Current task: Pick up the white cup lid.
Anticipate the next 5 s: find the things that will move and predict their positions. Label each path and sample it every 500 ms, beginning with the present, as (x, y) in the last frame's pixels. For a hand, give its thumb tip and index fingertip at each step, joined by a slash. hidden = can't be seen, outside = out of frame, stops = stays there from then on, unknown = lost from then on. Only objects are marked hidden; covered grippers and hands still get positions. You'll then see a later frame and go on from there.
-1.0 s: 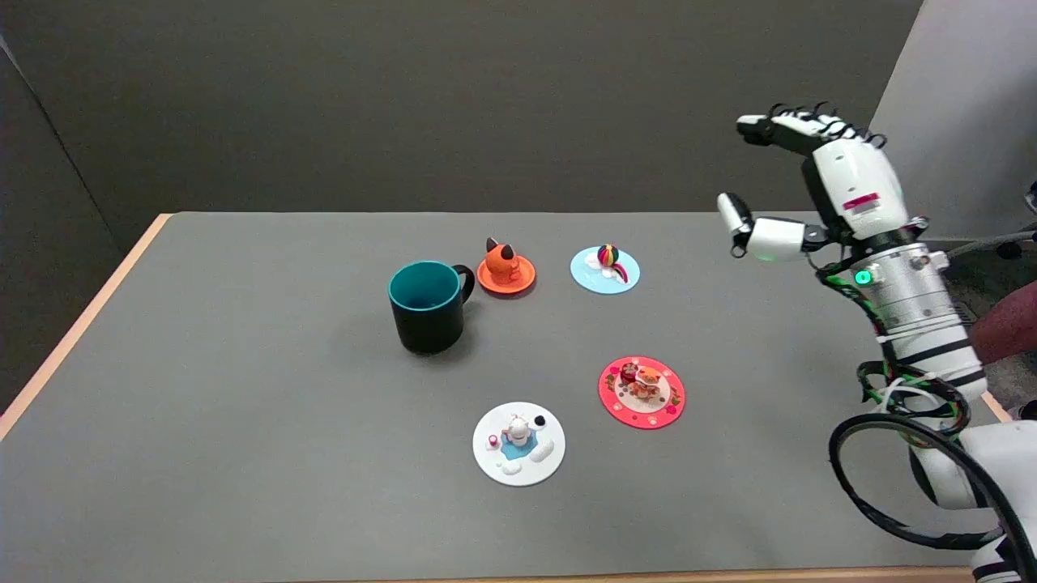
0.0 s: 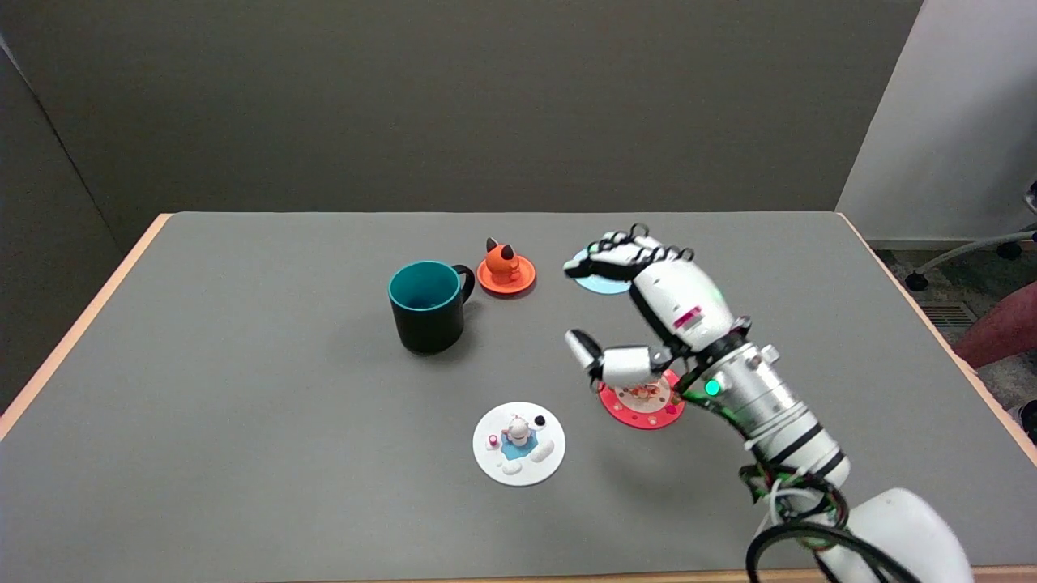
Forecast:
white five-fingered robot hand: (570, 334)/(565, 269) (530, 392)/(522, 329) (512, 428)/(504, 366) (512, 445)/(500, 371) (525, 452)/(504, 371) (536, 442)/(514, 371) (535, 452)/(509, 382) (527, 453)/(507, 400) (523, 447)/(504, 398) (515, 441)/(515, 416) (515, 429)/(516, 405)

